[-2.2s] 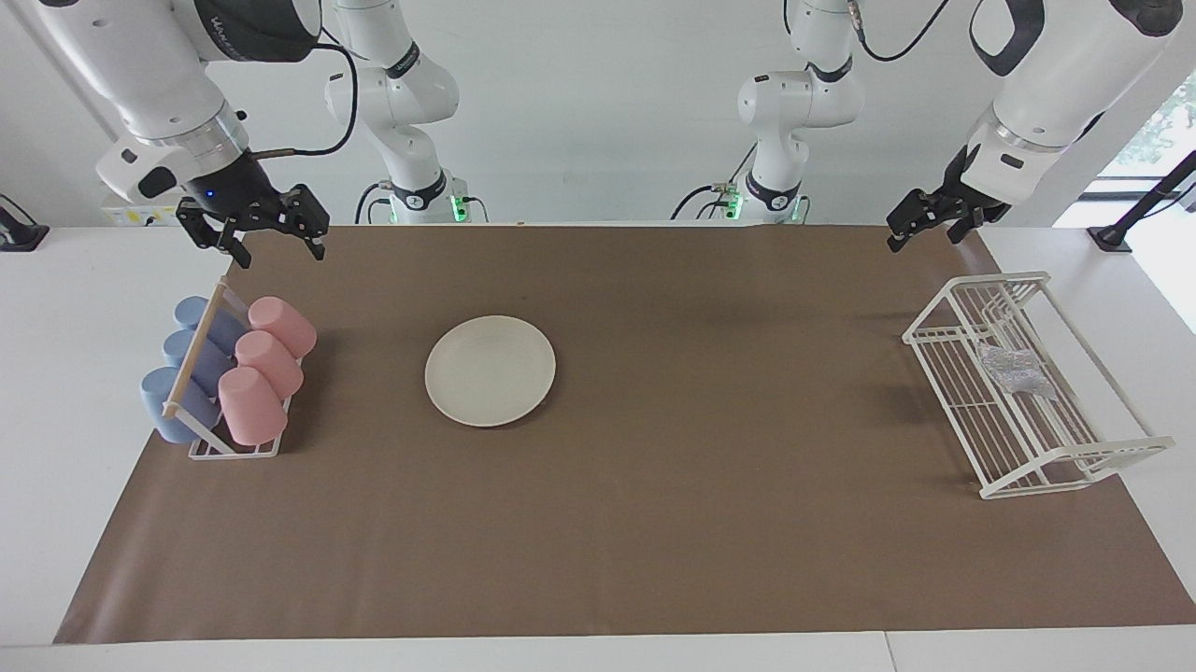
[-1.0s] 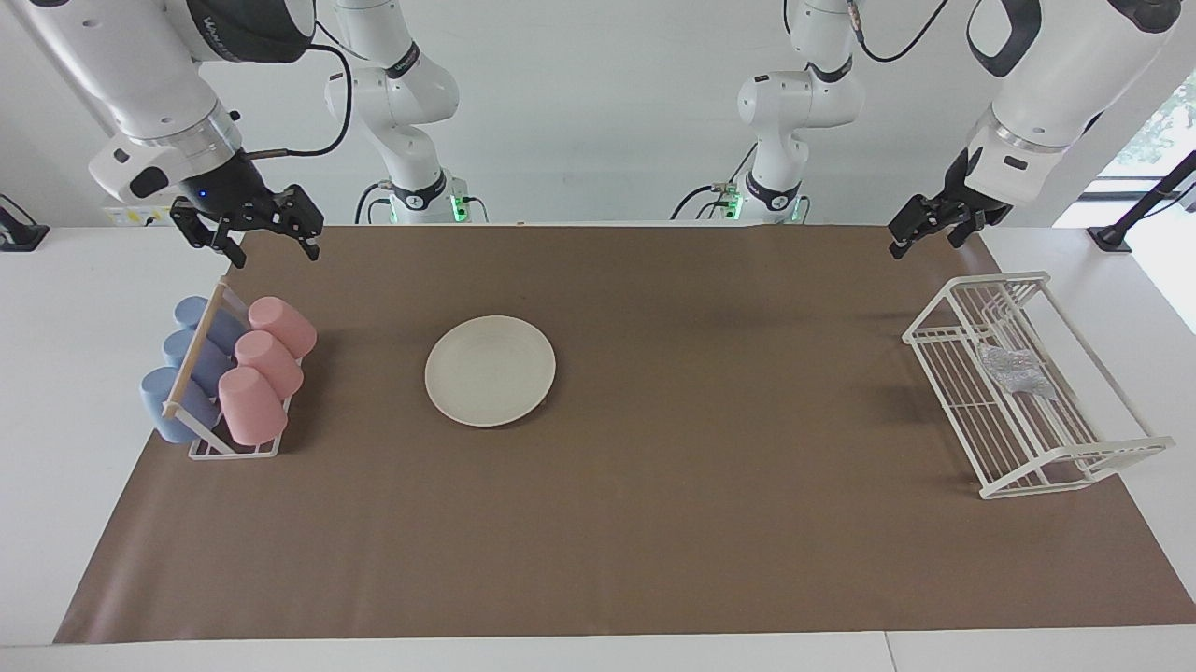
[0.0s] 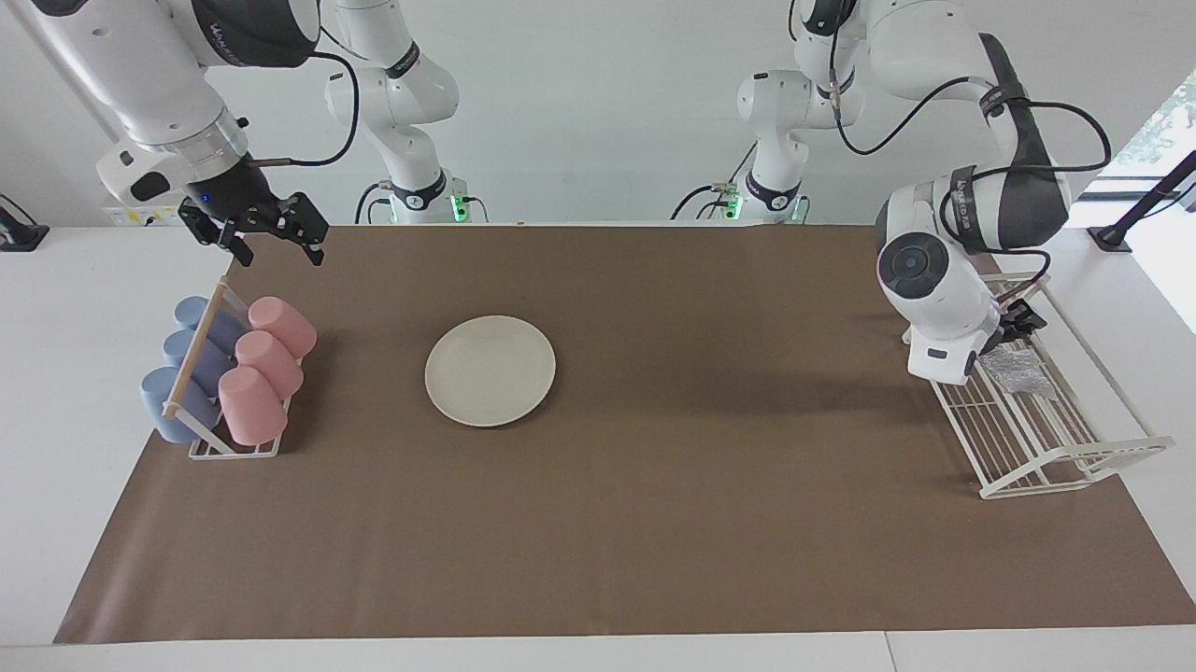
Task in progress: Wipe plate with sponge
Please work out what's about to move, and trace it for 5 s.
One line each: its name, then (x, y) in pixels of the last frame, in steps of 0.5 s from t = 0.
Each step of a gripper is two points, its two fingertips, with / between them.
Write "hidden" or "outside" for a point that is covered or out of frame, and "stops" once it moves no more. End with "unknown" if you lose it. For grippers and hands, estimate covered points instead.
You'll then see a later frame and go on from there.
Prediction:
silvery mesh sponge: (1015, 370) (1015, 370) (1020, 373) (1022, 375) (989, 342) (880, 298) (779, 276) (689, 252) (651, 244) (636, 244) (631, 244)
robot's left gripper: (963, 369)/(1023, 339) (970, 386)/(1030, 357) (997, 381)/(1018, 371) (1007, 377)/(1011, 375) (984, 331)/(988, 329) (899, 293)/(901, 292) (794, 270)/(794, 271) (707, 244)/(706, 245) (665, 237)/(665, 239) (650, 236)/(650, 238) (649, 236)/(649, 238)
robot's right gripper: (251, 262)/(317, 262) (261, 254)/(315, 272) (290, 247)/(327, 281) (298, 249)/(319, 290) (381, 247)/(389, 292) (470, 257)/(480, 297) (524, 241)/(540, 279) (578, 229)/(596, 269) (604, 219)/(621, 259) (613, 215)/(633, 255) (614, 212)/(635, 252)

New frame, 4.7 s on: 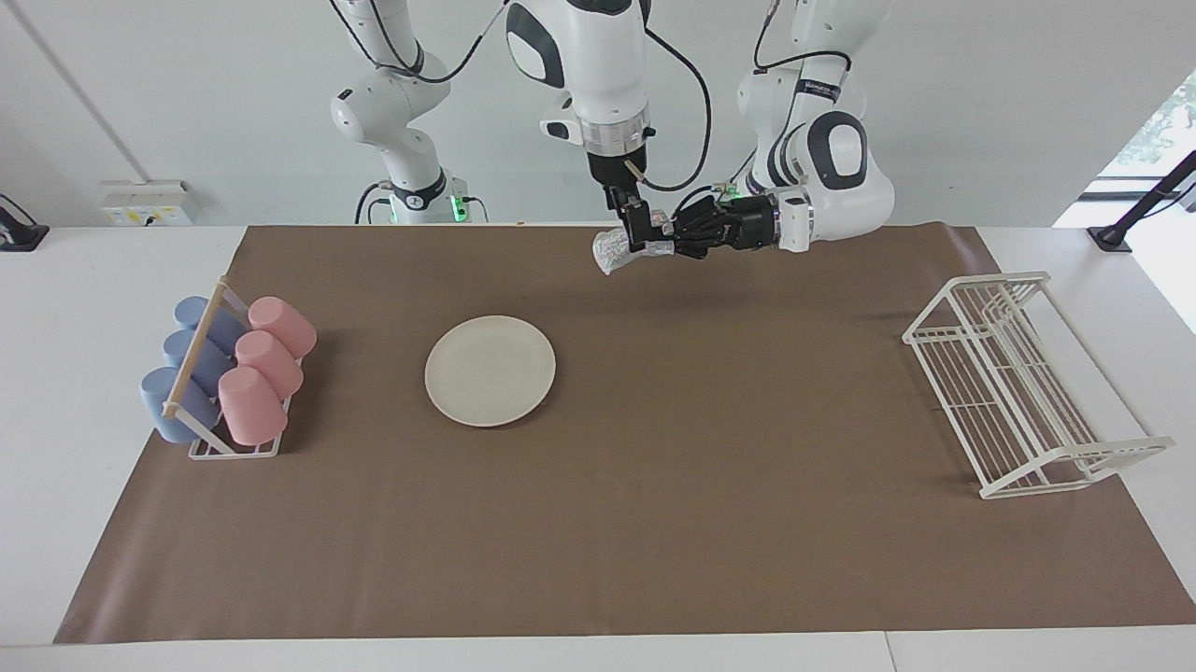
silvery mesh sponge: (632, 245) (630, 243) (629, 242) (618, 249) (563, 281) (490, 327) (495, 354) (509, 359) (503, 365) (479, 371) (493, 370)
robot's left gripper: (649, 236)/(649, 238) (649, 236)/(649, 238) (642, 233)/(641, 236) (641, 232)/(640, 245) (666, 229)/(670, 257) (727, 244)/(754, 260) (808, 252)/(859, 253) (867, 239)/(926, 232) (869, 253)/(927, 247) stops
robot's right gripper: (616, 211)/(637, 251) (615, 216)/(633, 252) (622, 240)/(624, 245) (621, 243)/(622, 246) (553, 285)/(556, 288) (483, 328)/(486, 329) (490, 357)/(493, 360) (510, 360)/(511, 363) (504, 365)/(505, 368) (470, 375)/(472, 378) (494, 375)/(496, 378)

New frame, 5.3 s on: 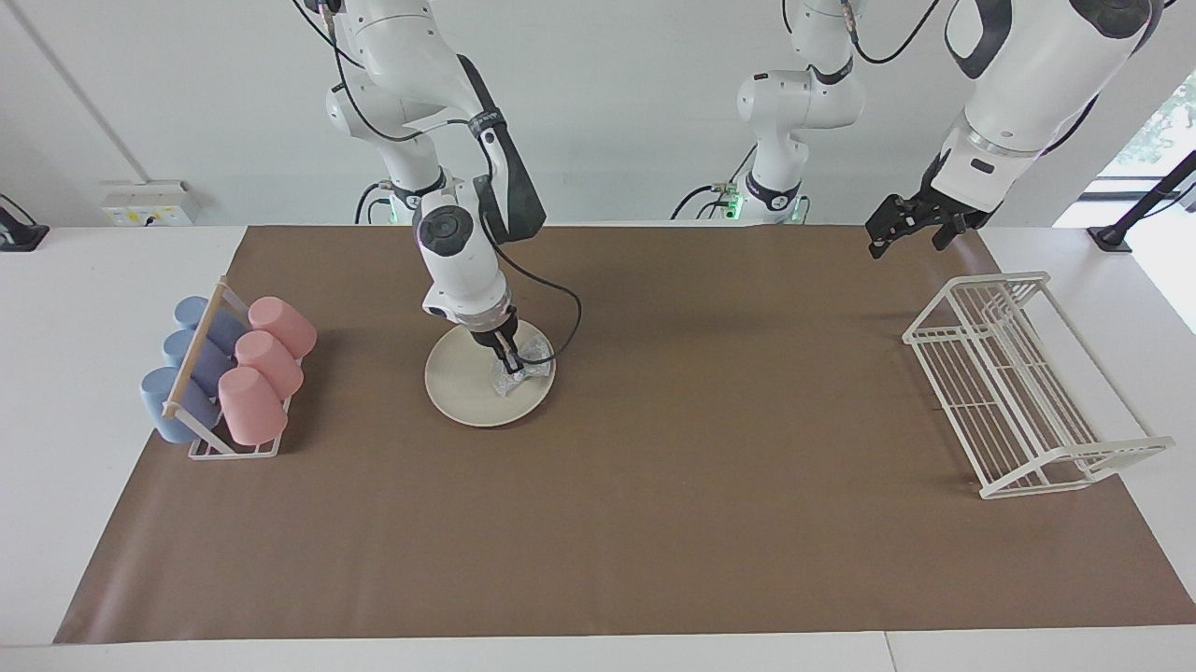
silvery mesh sponge: (521, 366) (500, 372) (466, 382) (517, 366) (548, 349) (597, 313) (645, 279) (659, 268) stops
robot's left gripper: (878, 252)/(936, 244) (878, 252)/(936, 244) (878, 252)/(936, 244) (878, 252)/(936, 244) (878, 252)/(936, 244) (876, 249)/(934, 241) (867, 242)/(923, 237) (824, 237)/(859, 248) (746, 234)/(762, 259) (706, 242)/(711, 275) (686, 243)/(691, 272)
robot's right gripper: (514, 369)/(516, 371) (491, 377)/(493, 379) (461, 385)/(462, 388) (522, 364)/(523, 367) (537, 360)/(538, 363) (591, 315)/(592, 318) (642, 280)/(643, 283) (650, 275)/(651, 278) (660, 268)/(661, 271) stops

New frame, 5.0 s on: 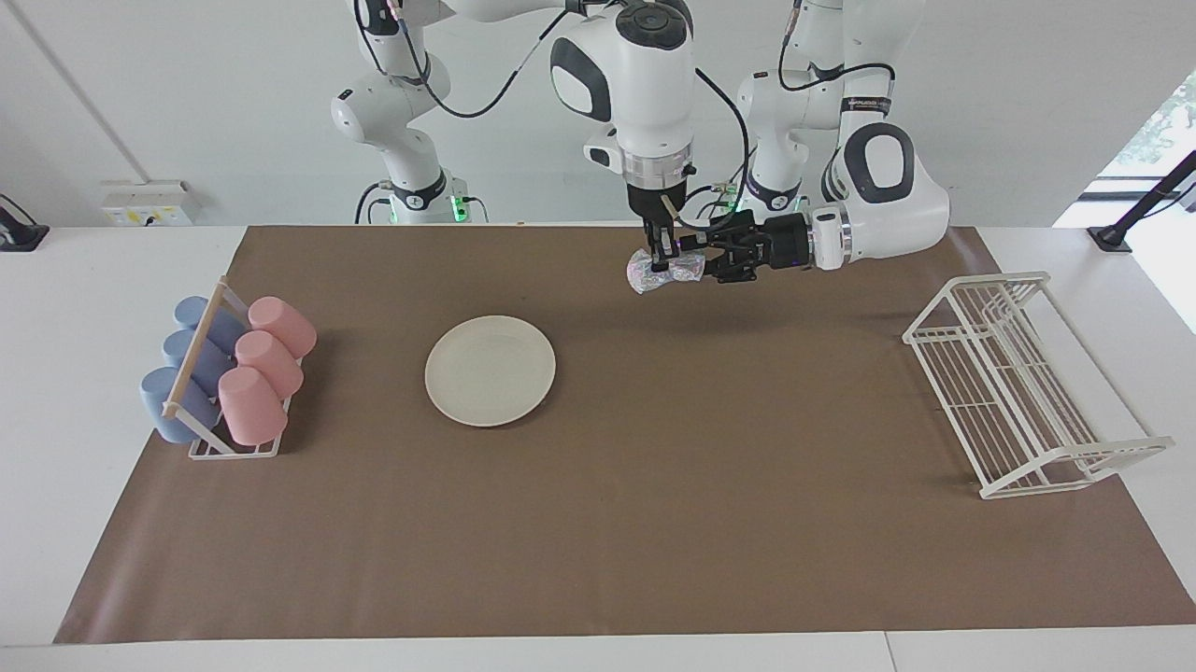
silvery mesh sponge: (665, 269) (665, 269) (665, 271) (669, 271) (688, 276) (752, 280) (833, 285) (925, 286) (1012, 304) (1046, 342) (1035, 363)
robot's left gripper: (684, 243)/(689, 270) (680, 255)/(681, 258) (681, 256)/(681, 258) (682, 256)/(682, 258) (703, 262)/(704, 264) (758, 267)/(760, 268) (831, 269)/(834, 270) (926, 261)/(931, 260) (994, 292)/(999, 290) (1017, 342)/(1021, 340) (1015, 359)/(1020, 357)
robot's right gripper: (660, 268)/(661, 271) (660, 268)/(661, 271) (658, 264)/(662, 278) (652, 248)/(665, 291) (581, 284)/(606, 327) (418, 286)/(466, 315) (317, 258)/(386, 263) (266, 253)/(339, 247) (271, 254)/(344, 248) (270, 243)/(343, 236) (267, 256)/(333, 252)

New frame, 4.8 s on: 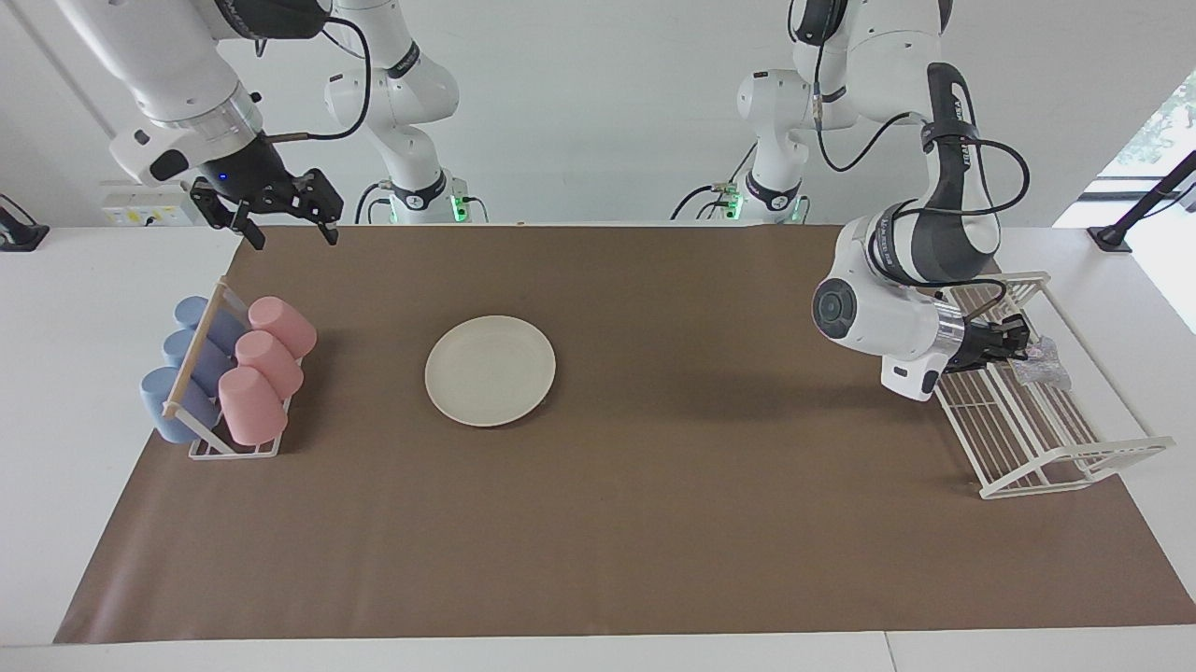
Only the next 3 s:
silvery mesh sponge: (1039, 360) (1026, 367) (1016, 370) stops
robot's left gripper: (1017, 356)/(1021, 354) (1010, 363)/(1014, 361) (982, 373)/(1024, 352) (948, 378)/(1007, 349) (933, 344)/(986, 317) (901, 259)/(955, 244) (890, 248)/(945, 237)
robot's right gripper: (264, 246)/(332, 242) (259, 256)/(323, 254) (241, 260)/(307, 256) stops

